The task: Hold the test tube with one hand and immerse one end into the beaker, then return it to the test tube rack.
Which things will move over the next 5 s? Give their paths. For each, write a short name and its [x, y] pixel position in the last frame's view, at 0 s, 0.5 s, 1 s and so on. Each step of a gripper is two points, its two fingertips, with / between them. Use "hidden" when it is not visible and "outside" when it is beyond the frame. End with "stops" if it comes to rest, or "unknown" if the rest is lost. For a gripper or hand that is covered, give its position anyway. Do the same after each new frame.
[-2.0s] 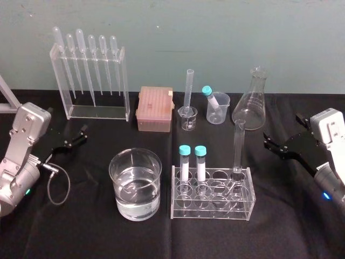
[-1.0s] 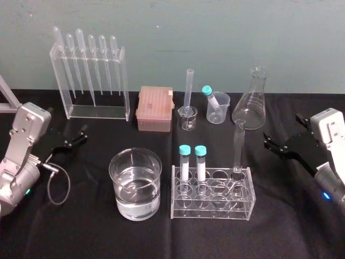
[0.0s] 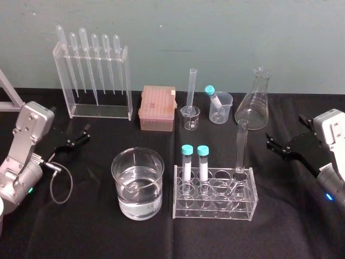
robot's right gripper: [265, 130]/[295, 115] [265, 130]/[295, 115] [272, 122]/[304, 108] [277, 81]/[313, 67] [243, 71]/[276, 53] [223, 101]/[253, 85] [212, 133]/[240, 119] [215, 134]/[242, 120] [214, 134]/[242, 121] [217, 132]/[238, 122] [224, 129]/[232, 125]

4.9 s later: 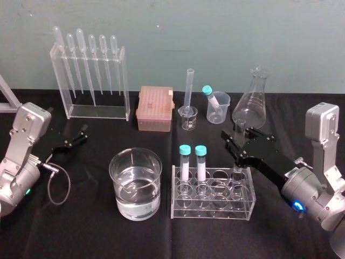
clear glass test tube: [238, 158] [236, 152] [234, 145] [237, 126] [233, 106] [231, 98] [231, 99] [231, 99] [231, 99] [231, 96] [215, 90]
robot's right gripper: [223, 130]/[233, 124] [225, 129]/[232, 126] [221, 119]/[227, 116] [225, 94]/[232, 90] [220, 70]/[227, 64] [215, 71]/[222, 65] [216, 70]/[223, 64] [216, 69]/[223, 64] [216, 69]/[223, 64] [216, 69]/[223, 64] [209, 47]/[216, 41]

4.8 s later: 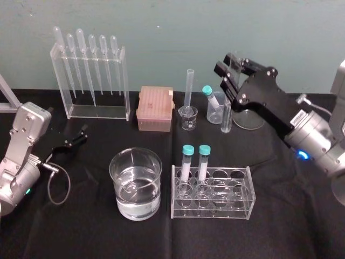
clear glass test tube: [231, 92] [192, 88] [157, 87] [137, 103] [133, 120] [139, 137] [140, 154] [142, 158] stops
robot's right gripper: [217, 63]/[224, 57] [174, 49]/[180, 42] [126, 62]/[129, 54] [105, 78]/[108, 70] [111, 97]/[114, 89] [115, 115]/[118, 108] [119, 134]/[122, 127] [120, 139]/[123, 133] stops

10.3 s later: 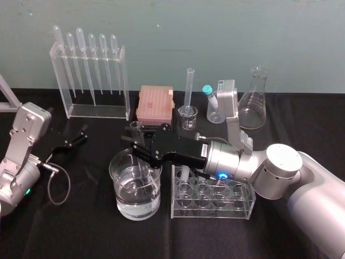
clear glass test tube: [142, 158] [137, 156] [139, 136] [144, 104] [189, 100] [238, 118] [256, 128] [252, 133] [247, 138] [242, 144] [242, 152]
robot's right gripper: [120, 138]/[123, 132] [115, 138]/[118, 132] [114, 116]/[117, 108] [120, 82]/[124, 72] [168, 77]/[174, 67] [237, 91]/[244, 84] [243, 98]/[250, 92] [236, 109]/[242, 104] [233, 111]/[238, 106] [228, 116]/[233, 111] [226, 127]/[231, 122]

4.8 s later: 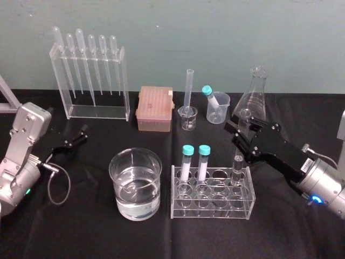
clear glass test tube: [240, 147] [243, 159] [242, 160] [241, 161] [238, 162] [234, 162] stops
robot's right gripper: [226, 121]/[232, 116] [227, 132]/[232, 127] [227, 135]/[232, 131] [226, 135]/[232, 129] [220, 139]/[237, 124] [218, 142]/[240, 122] [220, 118]/[244, 91] [293, 110]/[325, 95] [276, 114]/[300, 104] [240, 114]/[260, 104] [243, 113]/[263, 103]

